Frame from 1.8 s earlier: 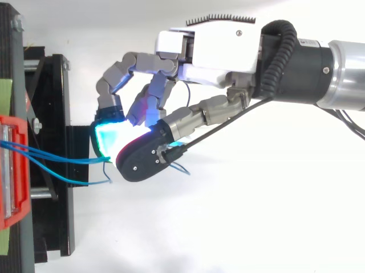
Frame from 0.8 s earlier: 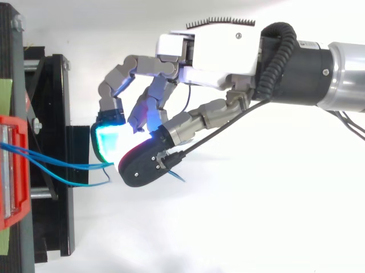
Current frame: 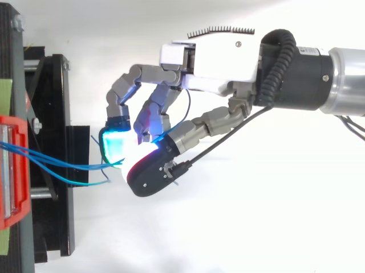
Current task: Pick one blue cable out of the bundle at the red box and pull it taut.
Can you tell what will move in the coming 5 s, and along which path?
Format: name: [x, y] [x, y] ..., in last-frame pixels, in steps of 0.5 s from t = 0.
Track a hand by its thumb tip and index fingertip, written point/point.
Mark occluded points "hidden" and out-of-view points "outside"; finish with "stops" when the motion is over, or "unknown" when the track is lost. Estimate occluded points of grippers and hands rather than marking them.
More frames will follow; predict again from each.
robot hand: [127, 183]/[118, 166] [127, 186]/[117, 169] [128, 191]/[116, 171] [128, 195]/[115, 174] [126, 192]/[116, 174] [127, 192]/[119, 175] [129, 193]/[122, 177] [131, 197]/[123, 179] [121, 186]/[122, 179] [123, 188]/[118, 178] [124, 190]/[115, 177]

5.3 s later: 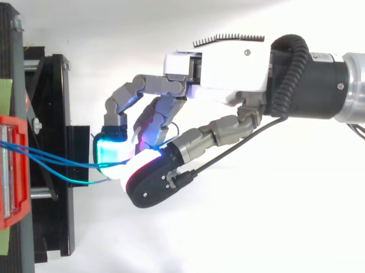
blue cable: [115, 163] [115, 163] [115, 162] [117, 164] [118, 165] [117, 166] [118, 171] [119, 173] [119, 169] [120, 168] [120, 158]
robot hand: [125, 192]/[112, 176] [125, 192]/[113, 175] [125, 192]/[114, 173] [125, 192]/[117, 173] [124, 191]/[120, 171] [123, 189]/[123, 169] [115, 187]/[115, 176] [116, 191]/[114, 177] [119, 198]/[112, 178] [125, 205]/[114, 179] [115, 191]/[116, 177]

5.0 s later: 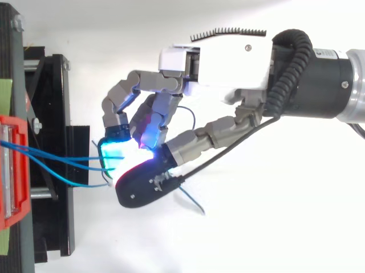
blue cable: [120, 158] [124, 154] [123, 163] [122, 163] [122, 163] [120, 168] [119, 170] [119, 169] [120, 160] [119, 158] [118, 155]
robot hand: [115, 191]/[116, 177] [114, 188]/[117, 176] [121, 199]/[116, 178] [118, 195]/[116, 177] [116, 192]/[117, 177] [122, 200]/[114, 181] [126, 207]/[113, 183] [130, 211]/[113, 184] [117, 197]/[107, 183] [114, 190]/[105, 180] [110, 184]/[104, 178]

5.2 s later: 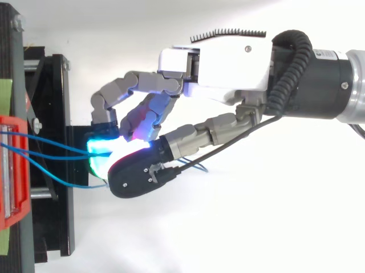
blue cable: [117, 154] [117, 151] [118, 149] [123, 147] [128, 146] [127, 149] [127, 152] [127, 156] [128, 160] [129, 162] [131, 162]
robot hand: [108, 181]/[104, 177] [106, 172]/[108, 167] [104, 165]/[110, 159] [105, 166]/[106, 158] [107, 171]/[103, 161] [117, 180]/[106, 165] [126, 189]/[109, 168] [127, 193]/[112, 172] [124, 194]/[115, 176] [127, 202]/[118, 178] [128, 203]/[119, 178]

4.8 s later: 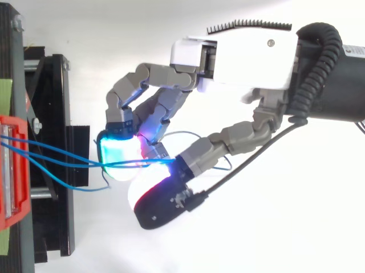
blue cable: [130, 162] [131, 162] [131, 164] [131, 166] [133, 167] [132, 167] [132, 167] [135, 170] [138, 173] [141, 179] [141, 179]
robot hand: [132, 211]/[119, 178] [120, 191]/[120, 178] [127, 200]/[121, 180] [138, 211]/[121, 183] [134, 212]/[119, 184] [126, 206]/[118, 183] [122, 197]/[120, 183] [127, 199]/[125, 184] [139, 197]/[138, 183] [147, 201]/[144, 188] [147, 201]/[144, 188]

